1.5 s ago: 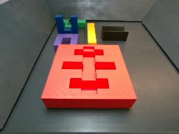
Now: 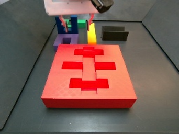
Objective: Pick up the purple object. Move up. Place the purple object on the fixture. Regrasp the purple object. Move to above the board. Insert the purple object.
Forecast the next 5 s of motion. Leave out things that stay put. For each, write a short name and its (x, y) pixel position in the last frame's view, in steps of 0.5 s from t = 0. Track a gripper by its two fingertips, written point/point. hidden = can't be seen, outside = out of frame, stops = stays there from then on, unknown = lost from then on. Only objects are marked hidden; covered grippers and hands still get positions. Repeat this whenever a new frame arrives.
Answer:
purple U-shaped block: (66, 42) (66, 42) (66, 42) (66, 42) (66, 42) (65, 42) (64, 42) (63, 42) (62, 43) (62, 42) (61, 41)
gripper: (88, 29)/(67, 30) (86, 37)/(67, 38) (82, 40)/(63, 41) (83, 44)/(63, 44) (79, 45)/(61, 45) (80, 46)/(61, 46) (79, 47)/(61, 45) (74, 46)/(66, 46) (73, 47)/(65, 46) stops

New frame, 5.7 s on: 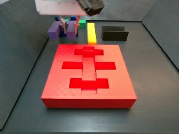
purple U-shaped block: (62, 29) (74, 20) (88, 3) (100, 0) (109, 0) (111, 4) (113, 6) (116, 12) (117, 18) (117, 24) (116, 26)
gripper: (75, 33)/(66, 33) (90, 21)/(79, 21) (104, 1)/(92, 1) outside outside (126, 2)/(116, 1) (129, 3)/(120, 3) (130, 7)/(121, 7) (129, 12)/(121, 12) (130, 20)/(122, 20) (129, 22)/(121, 22)

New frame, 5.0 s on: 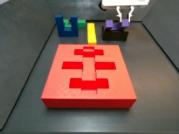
gripper: (129, 22)/(121, 22) (127, 24)/(119, 24) (134, 20)/(116, 20) (138, 7)/(120, 8) (140, 5)/(123, 7) (140, 2)/(124, 6) outside/(119, 2) (136, 12)/(117, 12) (134, 17)/(115, 16) (133, 23)/(115, 23) (132, 28)/(116, 28)

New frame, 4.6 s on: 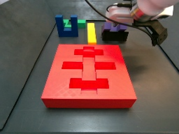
purple U-shaped block: (115, 28) (115, 28) (115, 28) (115, 28) (116, 28) (117, 27) (119, 16) hidden hidden hidden hidden
gripper: (133, 25)/(115, 24) (132, 29)/(116, 29) (133, 29)/(116, 29) (129, 28)/(121, 28) (129, 27)/(121, 27) (128, 27)/(121, 27) (130, 24)/(123, 24) outside outside outside outside

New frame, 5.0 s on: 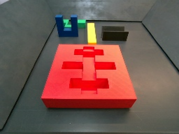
purple U-shaped block: hidden hidden hidden hidden (110, 29) (103, 51) (94, 61) (89, 67) (88, 70) stops
gripper: outside outside outside outside (141, 21)/(121, 23) (126, 48)/(109, 49) (116, 59)/(99, 60) (114, 63)/(97, 64) (113, 69)/(96, 69) (116, 63)/(100, 64) (117, 64)/(101, 64)

